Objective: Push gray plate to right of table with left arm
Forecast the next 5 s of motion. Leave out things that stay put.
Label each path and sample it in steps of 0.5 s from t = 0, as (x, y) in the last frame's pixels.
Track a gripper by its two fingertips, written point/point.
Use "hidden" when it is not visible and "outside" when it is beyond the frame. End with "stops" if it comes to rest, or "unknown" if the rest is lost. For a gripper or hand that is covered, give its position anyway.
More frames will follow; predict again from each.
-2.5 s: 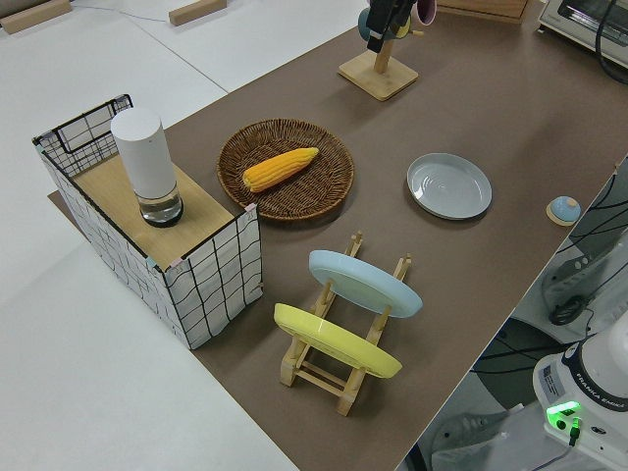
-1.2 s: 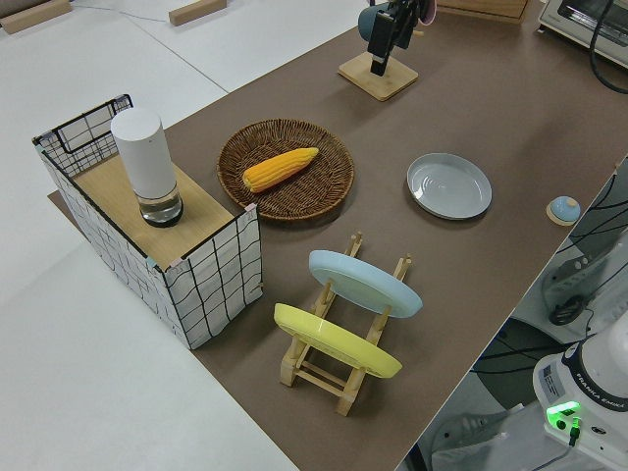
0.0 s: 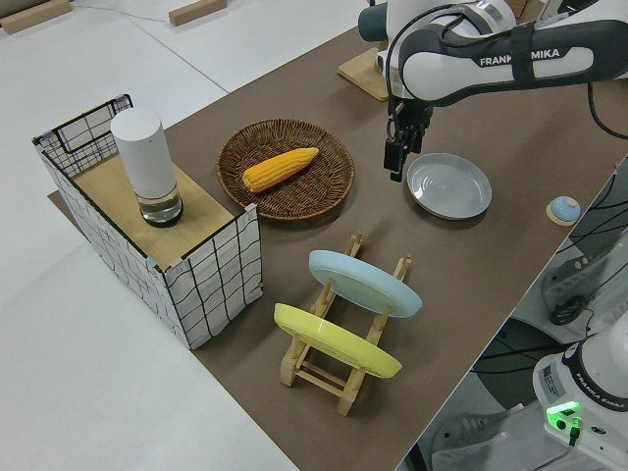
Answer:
gray plate: (449, 185) (449, 185) (449, 185) (450, 185) (451, 184) (452, 183) (453, 183) (453, 183) (465, 175) (478, 167) (491, 159)
black robot gripper: (394, 181)/(397, 179) (410, 194)/(413, 192) (425, 207)/(428, 205) (438, 217)/(441, 215) (440, 215)/(443, 213) (442, 213)/(444, 211) (442, 212)/(445, 210) (443, 211)/(445, 209) (457, 203)/(460, 201) (472, 195)/(475, 193) (486, 186)/(489, 184)

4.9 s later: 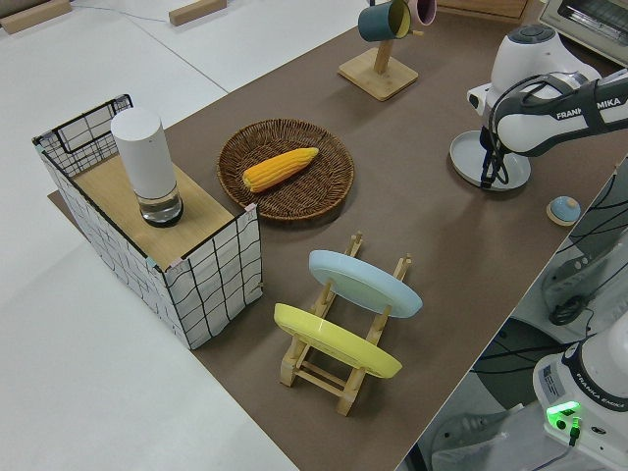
gray plate: (490, 160) (499, 152) (509, 143) (517, 135) (518, 127) (520, 118) (524, 109) (526, 104) stops
black robot gripper: (485, 187)/(488, 185) (496, 179)/(499, 177) (507, 171)/(510, 169) (516, 163)/(519, 161) (517, 154)/(520, 152) (518, 145)/(521, 143) (522, 136)/(525, 134) (521, 130)/(524, 128) (513, 128)/(516, 126) (506, 126)/(509, 124) (472, 124)/(475, 122)

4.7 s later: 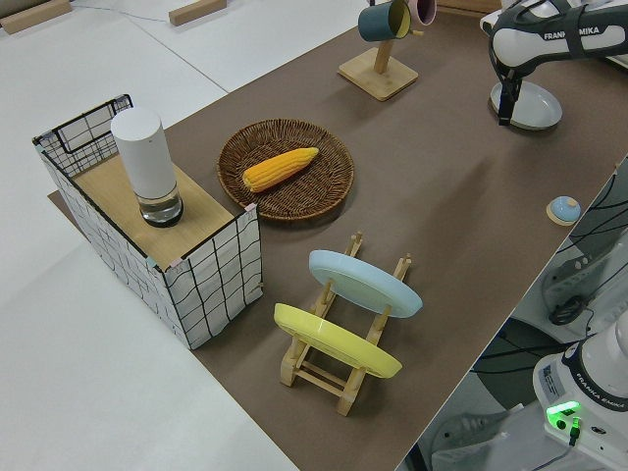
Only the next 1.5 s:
black robot gripper: (502, 125)/(505, 123) (445, 124)/(448, 122) (407, 116)/(410, 114) (398, 99)/(401, 97)

